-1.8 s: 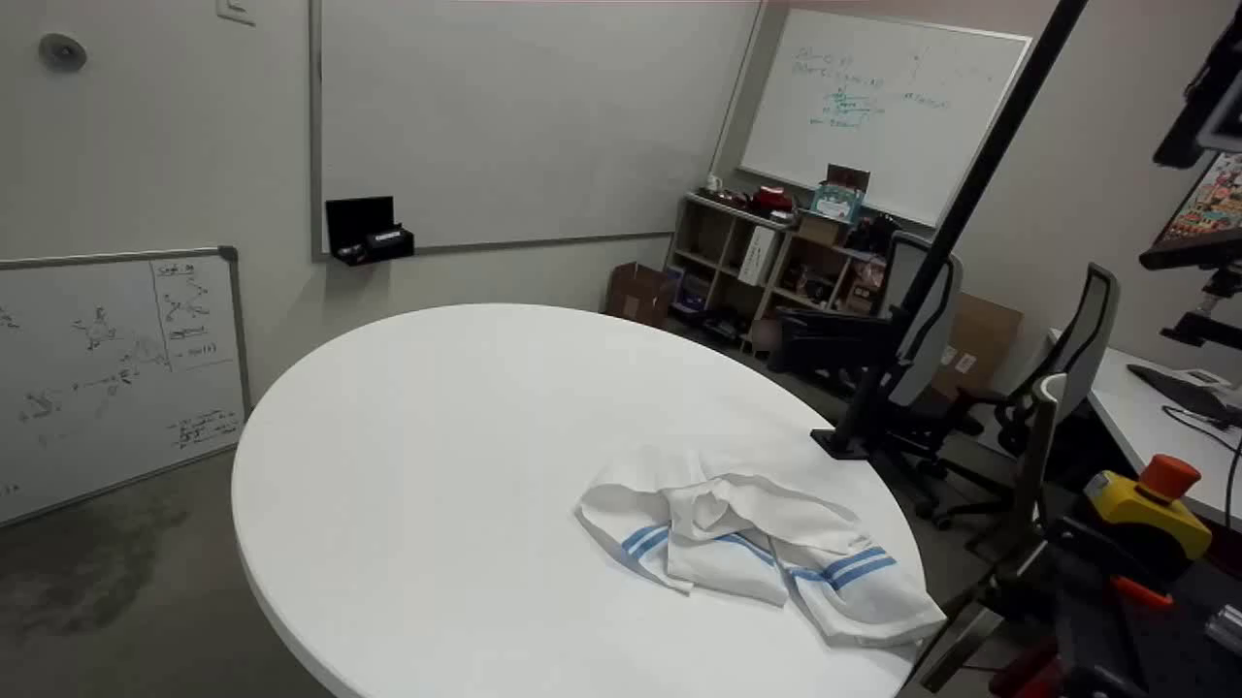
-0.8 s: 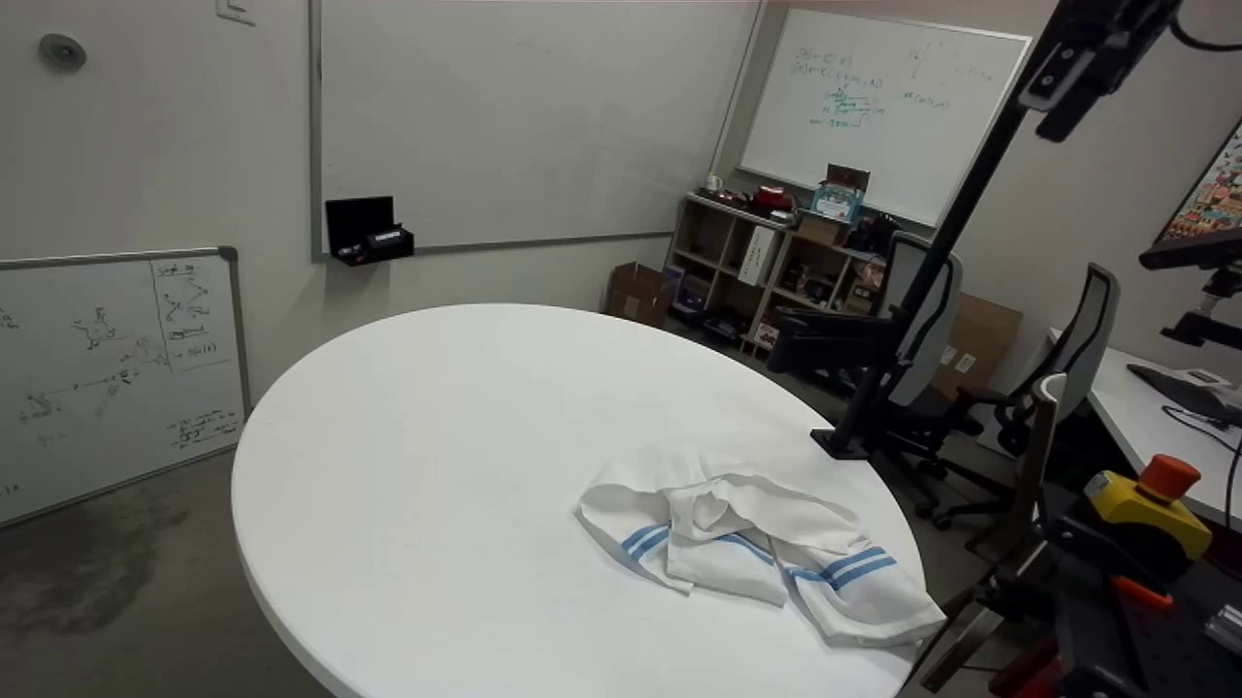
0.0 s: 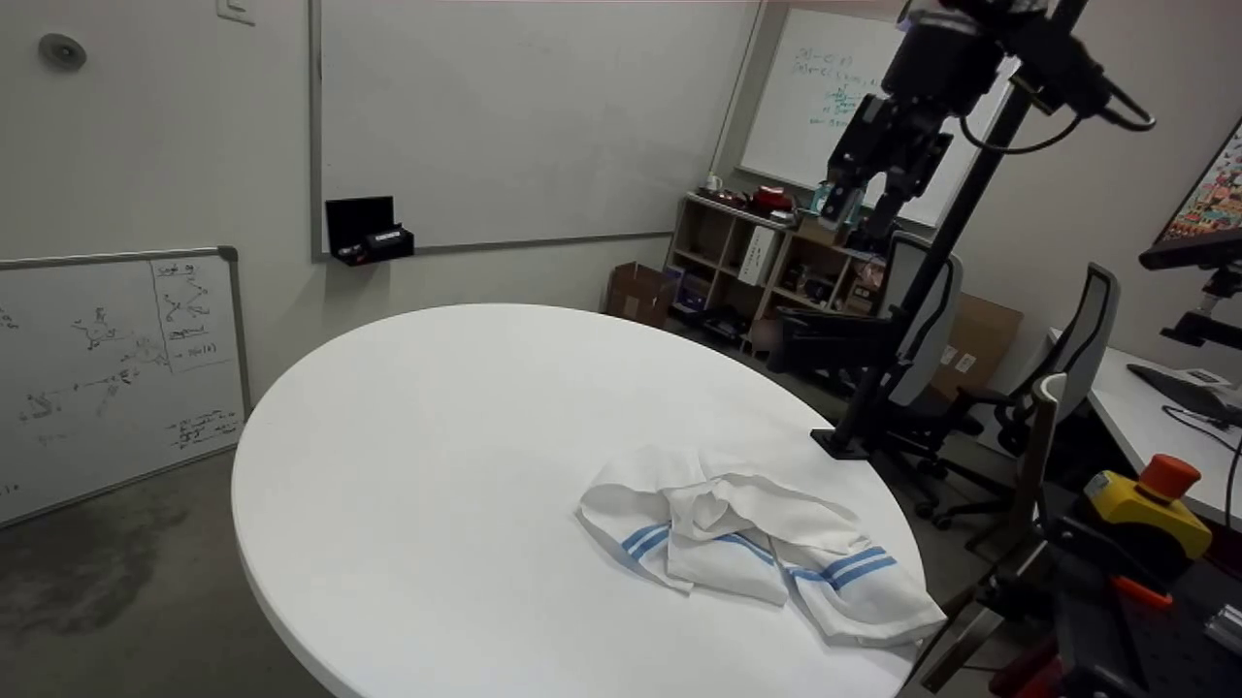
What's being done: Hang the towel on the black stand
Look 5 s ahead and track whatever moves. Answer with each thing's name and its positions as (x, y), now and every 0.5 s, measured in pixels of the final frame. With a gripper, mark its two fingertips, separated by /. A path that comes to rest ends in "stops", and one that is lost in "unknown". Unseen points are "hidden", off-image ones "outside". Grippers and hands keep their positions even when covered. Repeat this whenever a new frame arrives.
gripper: (868, 234)/(826, 229) (820, 303)/(776, 317) (795, 346)/(754, 373) (797, 349)/(757, 376) (799, 380)/(765, 413) (783, 385)/(755, 424) (766, 416)/(742, 460) (745, 440)/(728, 487) (735, 448)/(721, 495) (730, 471)/(723, 495) (727, 486)/(727, 487)

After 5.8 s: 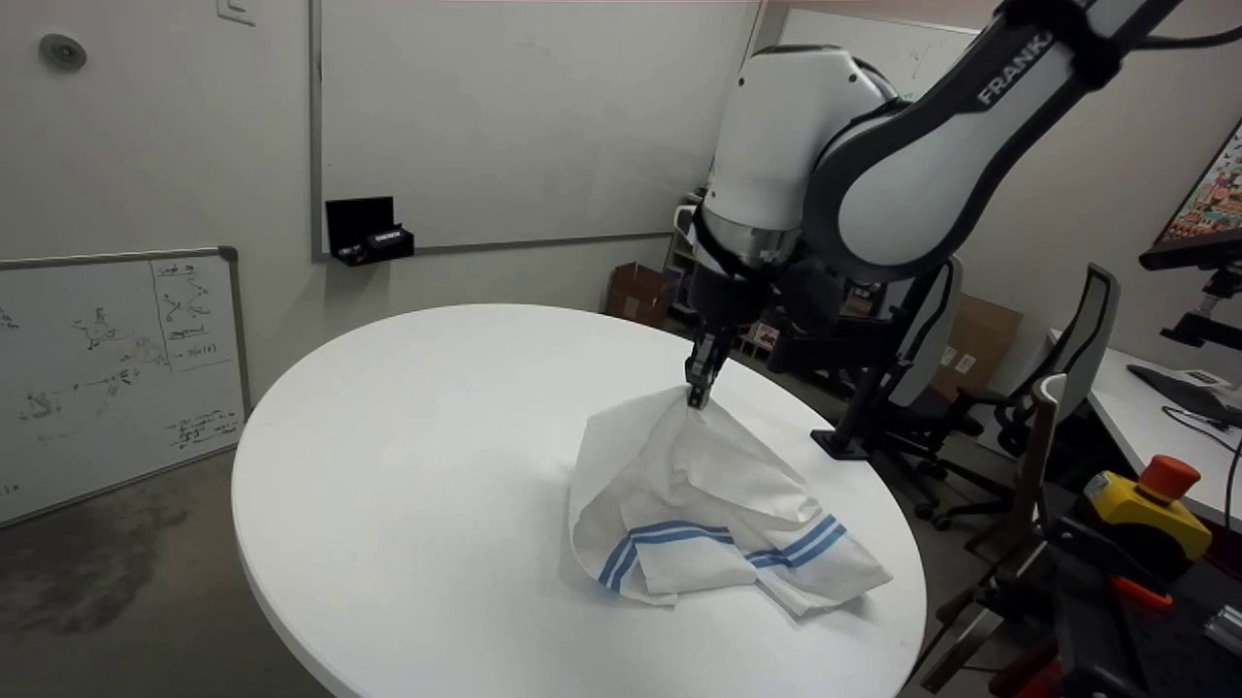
white towel with blue stripes: (708, 508) (697, 463) (719, 401) (765, 354) (821, 320) (867, 293) (872, 295) (859, 303) (840, 311) (834, 319) (832, 323)
gripper: (694, 406)/(693, 407) (717, 336)/(717, 337) (780, 273)/(779, 273) (858, 205)/(857, 205) (916, 146)/(916, 146) (961, 143)/(960, 143) (962, 149)/(961, 149) (932, 174)/(930, 174) (895, 187)/(893, 188) (869, 202)/(867, 202) (848, 213)/(846, 214)

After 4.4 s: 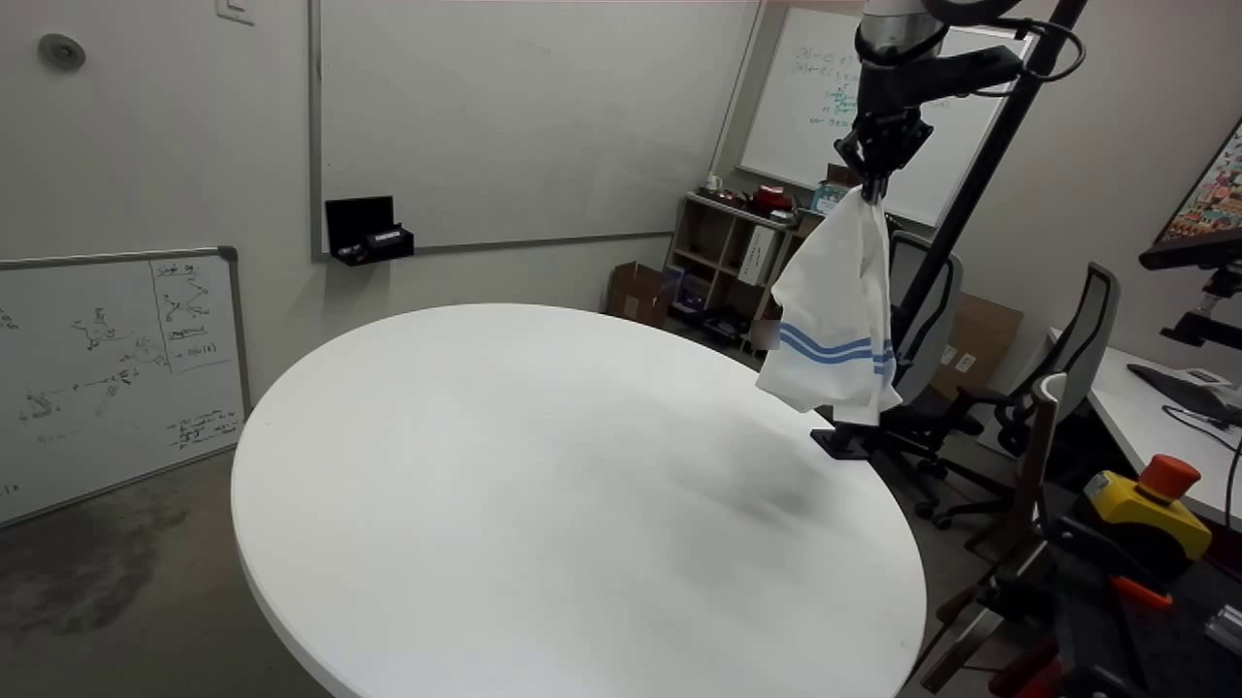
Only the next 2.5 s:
white towel with blue stripes: (834, 318) (833, 322) (830, 332) (828, 343) stops
gripper: (873, 201)/(871, 202) (852, 208)/(850, 208) (845, 229)/(818, 238) (832, 224)/(778, 243) (784, 219)/(735, 235) (786, 218)/(737, 235)

